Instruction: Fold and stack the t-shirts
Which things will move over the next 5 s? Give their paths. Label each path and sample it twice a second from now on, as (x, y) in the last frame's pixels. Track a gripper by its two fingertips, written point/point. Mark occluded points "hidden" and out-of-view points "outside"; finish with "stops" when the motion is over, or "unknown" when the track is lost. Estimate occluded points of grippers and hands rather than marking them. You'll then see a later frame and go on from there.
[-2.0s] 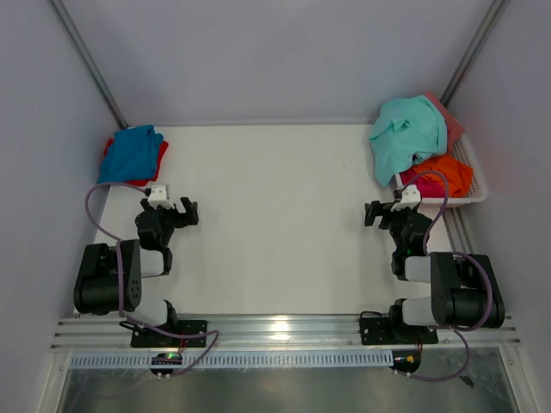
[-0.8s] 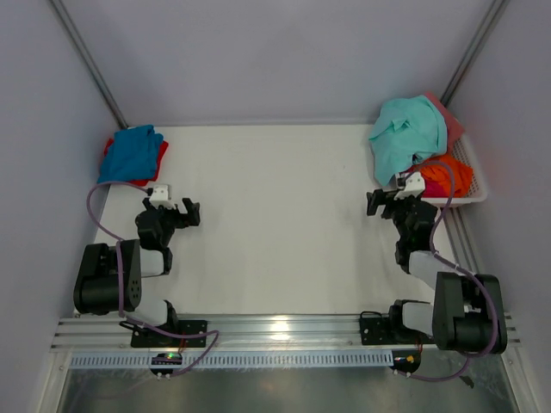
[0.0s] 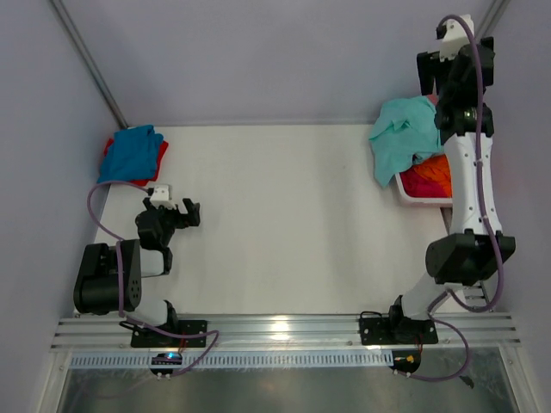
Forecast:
turquoise t-shirt: (406, 135) (406, 135) (405, 137) (404, 131) (379, 133) (353, 164) (402, 150) (422, 149) (413, 161) stops
crimson t-shirt: (420, 179) (420, 179) (419, 178) (417, 176) (397, 177) (378, 181) (403, 163) (416, 160) (415, 172) stops
robot's right gripper: (435, 74)/(476, 64) (392, 131)/(417, 122) (400, 134)/(401, 134) (407, 123)/(408, 123) (391, 98)/(392, 98) (339, 141)/(340, 141) (419, 102)/(420, 102) (442, 118)/(443, 118) (435, 146)/(436, 146) (434, 146)/(456, 147) (442, 138)/(442, 138)

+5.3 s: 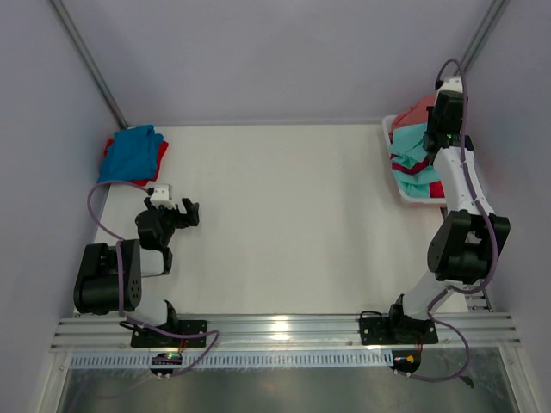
turquoise t-shirt: (416, 159) (440, 134) (436, 102) (337, 145) (286, 214) (300, 226) (310, 208) (319, 191) stops
robot's right gripper: (447, 129)/(447, 129) (473, 82)/(474, 82) (485, 23)/(486, 23) (321, 100)/(321, 100) (306, 207)/(307, 207) (326, 199)/(326, 199) (328, 181)/(349, 163) (329, 206)/(346, 185) (324, 219)/(337, 199) (318, 225)/(330, 206) (324, 213)/(325, 213)

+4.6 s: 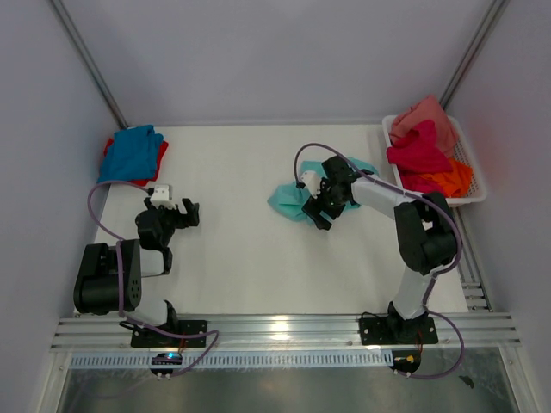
turquoise t-shirt: (319, 191) (316, 189) (295, 180) (275, 198) (266, 216) (270, 216) (275, 215) (277, 213) (278, 213) (280, 211) (298, 201)
robot's left gripper: (173, 203)/(197, 203) (173, 203)/(197, 203) (173, 203)/(197, 203) (172, 203)/(198, 203) (175, 202)/(200, 204) (176, 202)/(201, 205) (176, 202)/(202, 205) (176, 202)/(201, 205) (171, 188)/(198, 190) (210, 178)/(232, 195) (240, 232)/(251, 256)
robot's right gripper: (319, 227)/(330, 208) (323, 208)/(323, 207) (296, 109)/(296, 109) (274, 130)/(275, 130) (279, 154)/(279, 154) (296, 130)/(297, 130) (298, 133)/(298, 133) (303, 131)/(304, 131) (302, 135)/(302, 135) (307, 127)/(307, 127) (334, 112)/(334, 112)

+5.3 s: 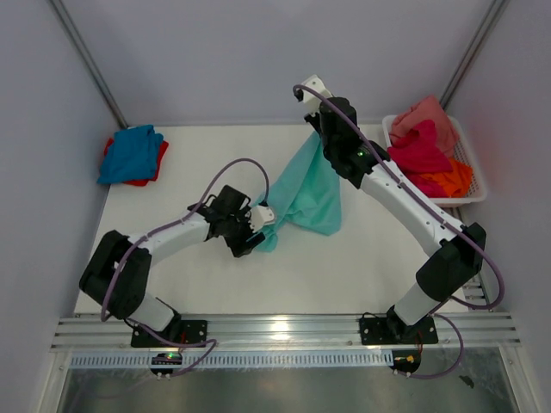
turquoise t-shirt: (307, 195) (298, 191) (286, 184) (290, 176) (306, 207) (305, 250) (303, 248) (302, 227) (300, 213) (298, 209) (298, 209)
robot's left gripper: (242, 236)/(250, 253) (246, 222)/(246, 222) (217, 161)/(217, 161) (205, 168)/(205, 168) (170, 173)/(170, 173) (200, 188)/(200, 188) (228, 225)/(228, 225) (232, 190)/(232, 190) (218, 159)/(238, 171) (214, 155)/(240, 169) (210, 195)/(233, 215)
robot's right gripper: (335, 112)/(335, 112) (355, 114)/(355, 114) (373, 125)/(374, 125) (389, 118)/(389, 118) (467, 138)/(467, 138) (392, 159)/(392, 159) (363, 193)/(363, 193) (359, 161)/(359, 161) (356, 147)/(378, 137) (350, 167)/(377, 150) (349, 240)/(364, 213)

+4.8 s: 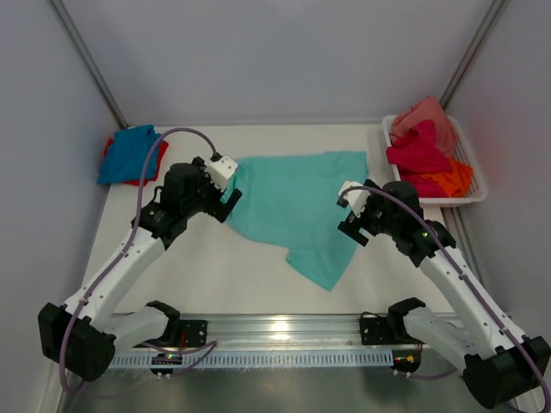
robot's left gripper: (209, 182)/(233, 202) (181, 201)/(207, 208) (177, 192)/(196, 192) (173, 200)/(189, 199) (174, 201)/(190, 200) (173, 191)/(189, 188) (175, 190)/(190, 185) (180, 184)/(194, 180) (180, 188)/(194, 185) (193, 194)/(205, 195) (211, 206)/(221, 209)
robot's right gripper: (348, 227)/(364, 199) (349, 244)/(370, 223) (358, 207)/(381, 206) (348, 224)/(360, 232) (352, 228)/(363, 238) (351, 233)/(362, 245) (347, 235)/(357, 250) (335, 239)/(345, 253) (334, 251)/(337, 254) stops

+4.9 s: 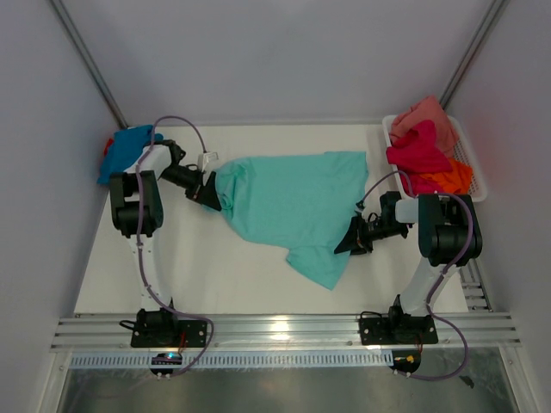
turquoise t-shirt: (299, 209) (299, 208) (298, 200) (280, 165) (303, 132) (293, 138) (297, 220) (298, 240) (297, 201) (299, 198) (293, 163)
robot's left gripper: (212, 206)/(221, 209) (214, 209)/(214, 209) (214, 176)/(214, 176) (201, 134)/(201, 134) (175, 100)/(175, 100) (126, 89)/(126, 89) (108, 170)/(108, 170) (80, 141)/(80, 141) (116, 161)/(116, 161) (121, 106)/(121, 106) (129, 87)/(129, 87)
robot's right gripper: (335, 251)/(337, 253) (336, 252)/(336, 252) (338, 229)/(338, 229) (351, 152)/(351, 152) (395, 92)/(395, 92) (432, 109)/(432, 108) (444, 215)/(444, 215) (466, 178)/(466, 178) (439, 187)/(439, 187) (445, 129)/(445, 129) (427, 99)/(428, 99)

